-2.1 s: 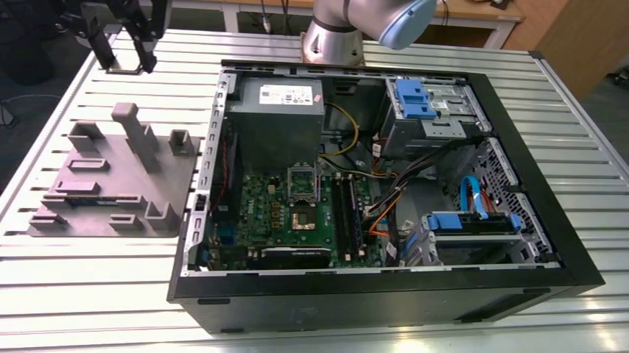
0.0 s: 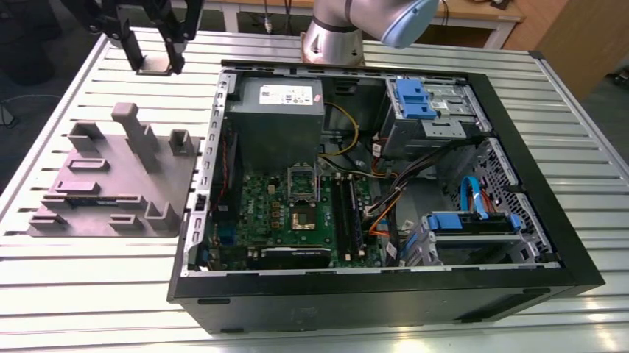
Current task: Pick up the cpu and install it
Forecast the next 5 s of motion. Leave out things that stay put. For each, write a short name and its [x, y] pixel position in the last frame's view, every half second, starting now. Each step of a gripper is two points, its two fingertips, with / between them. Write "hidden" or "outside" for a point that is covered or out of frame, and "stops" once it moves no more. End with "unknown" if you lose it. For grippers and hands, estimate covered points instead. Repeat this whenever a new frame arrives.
square silver CPU: [155, 66] [157, 66] [158, 66] [160, 66] [163, 66] [164, 66] [166, 66] [171, 66] [176, 66] [181, 67] [185, 67]
gripper: [179, 77]/[145, 75] [180, 77]/[146, 75] [181, 77]/[147, 75] [184, 77]/[150, 75] [186, 77]/[152, 75] [186, 77]/[152, 75] [187, 77]/[153, 75] [192, 77]/[158, 75] [199, 77]/[165, 75] [202, 77]/[169, 75] [205, 77]/[171, 76]

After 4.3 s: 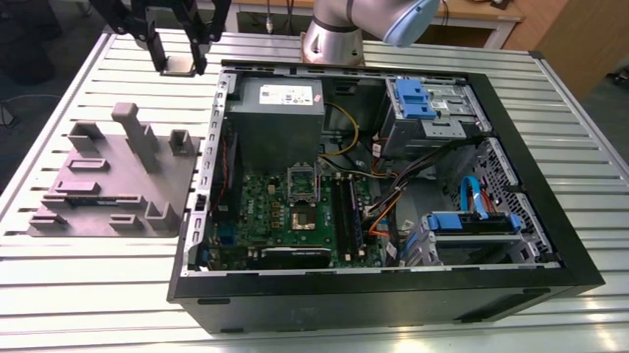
square silver CPU: [179, 67] [183, 67] [188, 67] [192, 67] [201, 67] [204, 71] [203, 84] [212, 92] [227, 95] [246, 96] [261, 99]
gripper: [201, 77]/[167, 75] [204, 77]/[170, 75] [207, 77]/[173, 76] [210, 77]/[176, 76] [222, 77]/[188, 76] [225, 83]/[191, 82] [224, 97]/[189, 96] [232, 103]/[197, 102] [249, 104]/[214, 103] [268, 105]/[233, 104] [286, 106]/[252, 105]

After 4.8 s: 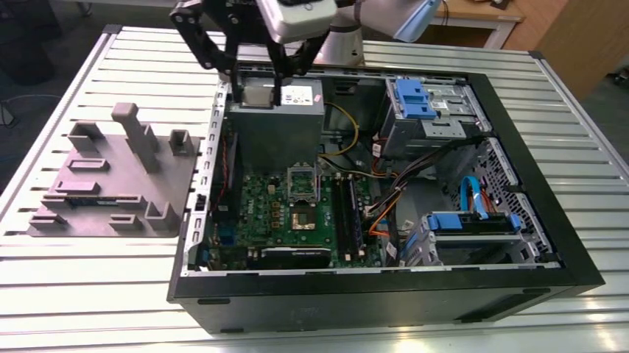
square silver CPU: [258, 97] [267, 101] [277, 105] [286, 109] [296, 113] [300, 116] [301, 117] [302, 118] [302, 122] [302, 126] [302, 131]
gripper: [279, 106]/[245, 104] [291, 109]/[257, 108] [299, 118]/[265, 117] [318, 121]/[285, 120] [319, 121]/[286, 120] [319, 122]/[286, 120] [319, 122]/[286, 120] [320, 124]/[287, 123] [321, 129]/[289, 128] [320, 134]/[289, 133] [320, 138]/[289, 137]

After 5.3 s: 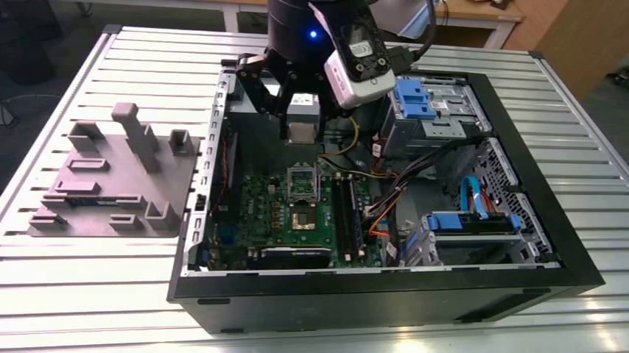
square silver CPU: [302, 133] [302, 133] [302, 133] [302, 134] [302, 138] [302, 139] [302, 141] [302, 143] [302, 144] [302, 146] [304, 150]
gripper: [320, 140]/[289, 139] [320, 140]/[289, 139] [320, 140]/[289, 139] [320, 141]/[289, 140] [320, 145]/[289, 144] [320, 146]/[289, 145] [320, 148]/[289, 147] [320, 149]/[289, 148] [320, 151]/[290, 150] [320, 152]/[290, 151] [321, 156]/[292, 155]

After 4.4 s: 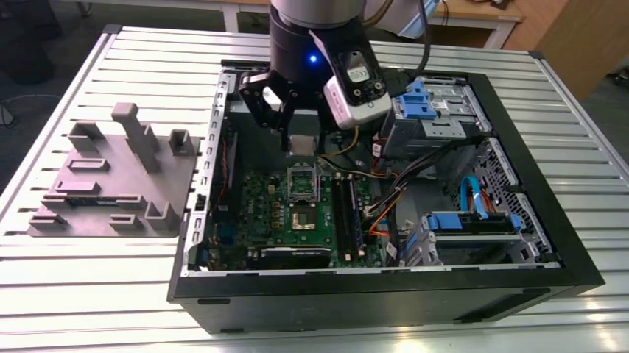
square silver CPU: [302, 145] [304, 149] [305, 154] [306, 158] [307, 161] [307, 162] [307, 162] [307, 164] [307, 168] [307, 172] [307, 175]
gripper: [320, 152]/[290, 151] [321, 155]/[291, 154] [323, 159]/[294, 159] [324, 163]/[295, 163] [324, 167]/[296, 167] [323, 167]/[296, 168] [323, 167]/[296, 168] [323, 168]/[296, 168] [324, 177]/[296, 177] stops

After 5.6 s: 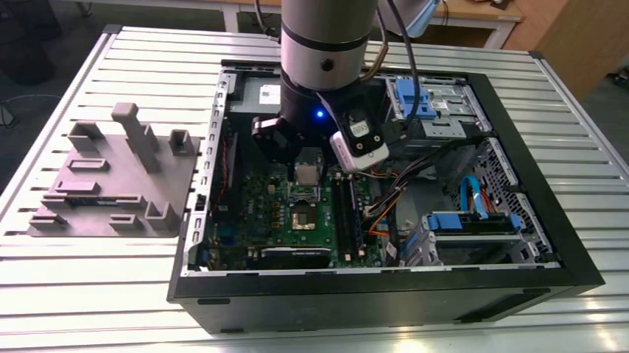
square silver CPU: [307, 175] [306, 178] [306, 181] [306, 186] [306, 188] [306, 189] [306, 189] [306, 190] [307, 191] [306, 195] [306, 198]
gripper: [324, 180]/[297, 180] [323, 182]/[297, 183] [323, 187]/[297, 187] [323, 191]/[297, 191] [323, 193]/[298, 193] [323, 193]/[298, 194] [323, 193]/[298, 194] [324, 194]/[298, 194] [324, 196]/[298, 197] [323, 199]/[298, 199] [323, 202]/[298, 203]

